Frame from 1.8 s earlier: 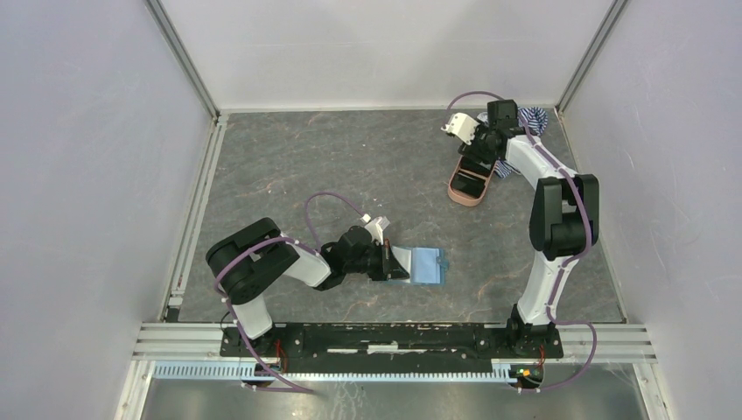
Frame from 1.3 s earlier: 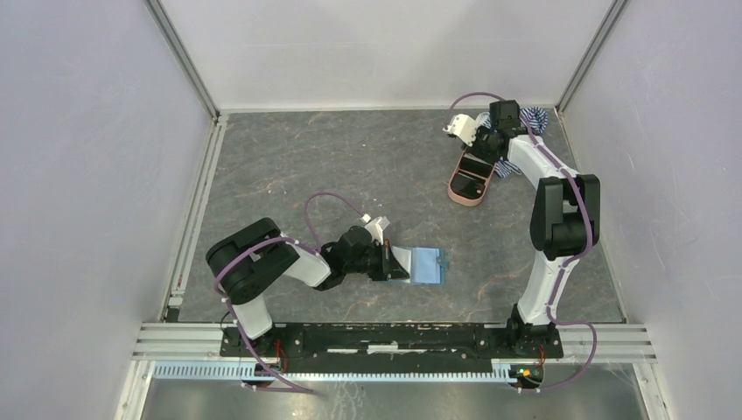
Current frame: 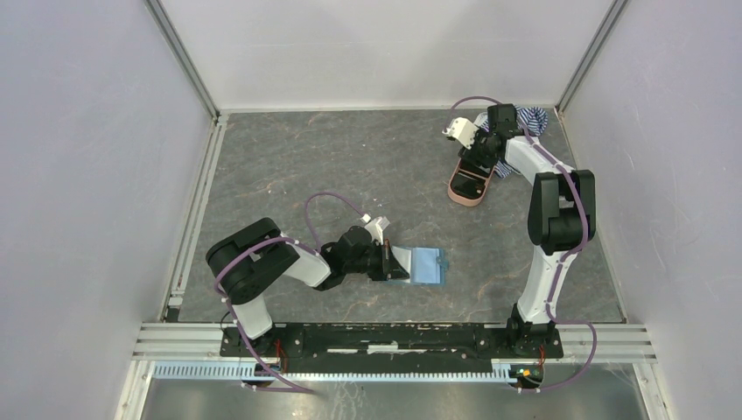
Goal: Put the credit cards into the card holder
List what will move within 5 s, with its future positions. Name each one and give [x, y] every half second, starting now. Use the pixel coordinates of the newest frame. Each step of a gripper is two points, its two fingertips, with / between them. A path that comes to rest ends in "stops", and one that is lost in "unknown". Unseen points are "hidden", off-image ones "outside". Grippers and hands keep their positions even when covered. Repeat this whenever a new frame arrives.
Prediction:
black credit card: hidden hidden hidden hidden hidden [470, 149] [449, 197] [432, 236] [424, 244] [418, 246] [413, 248]
robot's right gripper: [481, 164]/[487, 151] [481, 162]/[486, 152] [482, 159]/[483, 157] [480, 161]/[480, 161] [481, 154]/[481, 154] [476, 146]/[476, 146] [454, 199]/[454, 199] [442, 240]/[442, 240] [427, 246]/[427, 246] [423, 251]/[423, 251] [416, 256]/[416, 256]

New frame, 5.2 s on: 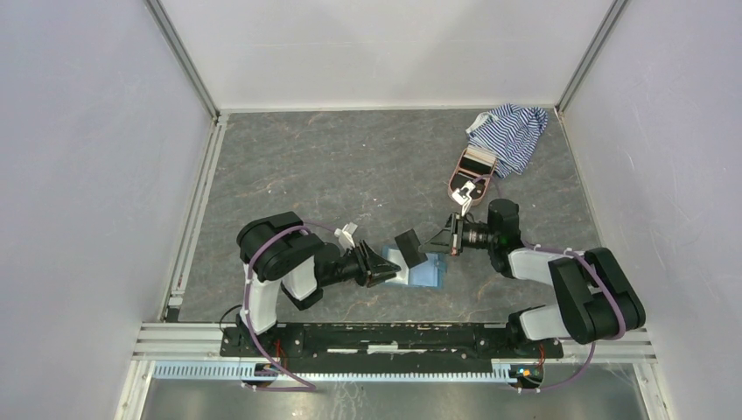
black credit card: [410, 248] [409, 256] [407, 256] [405, 257] [402, 259] stops
robot's left gripper: [396, 273]/[400, 268] [399, 269]/[403, 264] [406, 257]/[407, 256] [406, 255]/[406, 255] [401, 259]/[401, 259] stops
robot's right gripper: [419, 248]/[419, 248] [417, 255]/[417, 255] [414, 256]/[414, 256] [412, 259]/[418, 260] [419, 247]/[427, 234] [423, 262]/[425, 258] stops

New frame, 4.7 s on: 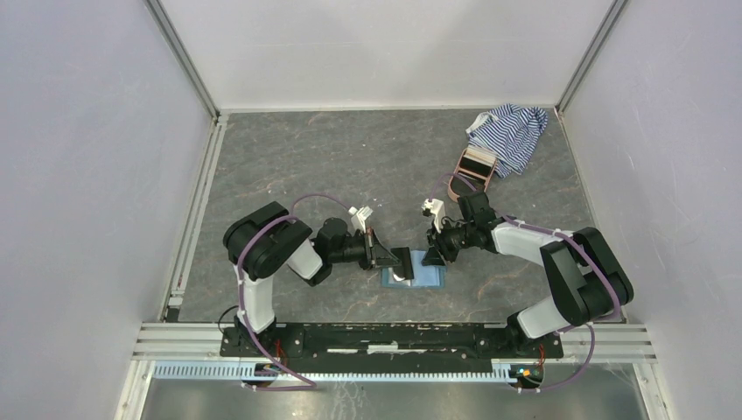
robot's left gripper: [401, 263]/[401, 263] [402, 263]/[402, 263] [405, 268]/[405, 268] [408, 269]/[408, 269] stops

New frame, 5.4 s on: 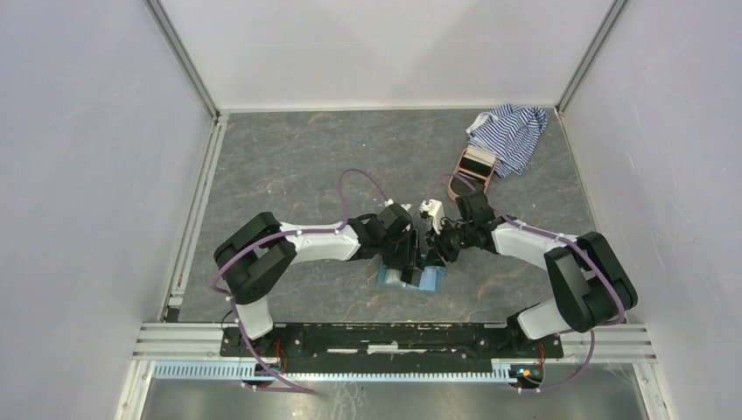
black credit card: [412, 270] [408, 269] [408, 269] [411, 270] [418, 274] [420, 274] [422, 274] [427, 274] stops
robot's left gripper: [408, 269]/[422, 269] [404, 266]/[418, 267] [403, 266]/[417, 267] [404, 270]/[418, 271] [409, 276]/[420, 277] [409, 276]/[418, 276] [409, 277]/[416, 276] [417, 279]/[422, 279] [420, 280]/[425, 279] [415, 277]/[422, 276] [411, 278]/[417, 278]
robot's right gripper: [423, 263]/[426, 257] [423, 263]/[426, 257] [422, 264]/[424, 258] [422, 264]/[424, 258] [422, 265]/[424, 258] [434, 261]/[434, 260] [438, 263]/[438, 263] [438, 263]/[438, 263] [437, 264]/[437, 263] [434, 263]/[435, 256] [431, 281]/[433, 274]

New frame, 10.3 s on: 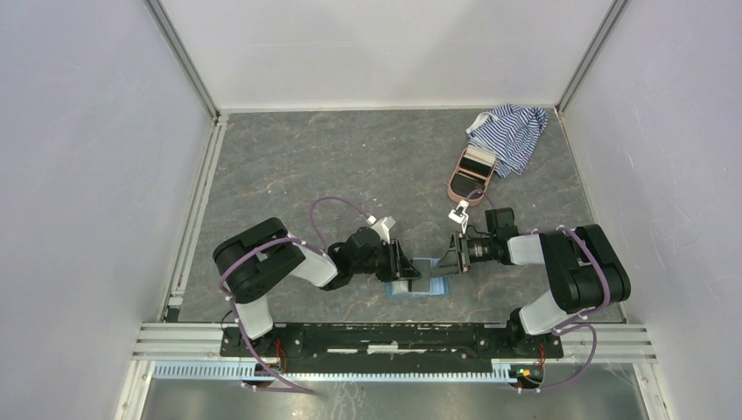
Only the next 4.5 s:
robot's right gripper: [428, 274]/[430, 273] [424, 274]/[425, 271] [424, 275]/[422, 271] [423, 266]/[426, 256] [425, 264]/[430, 258] stops

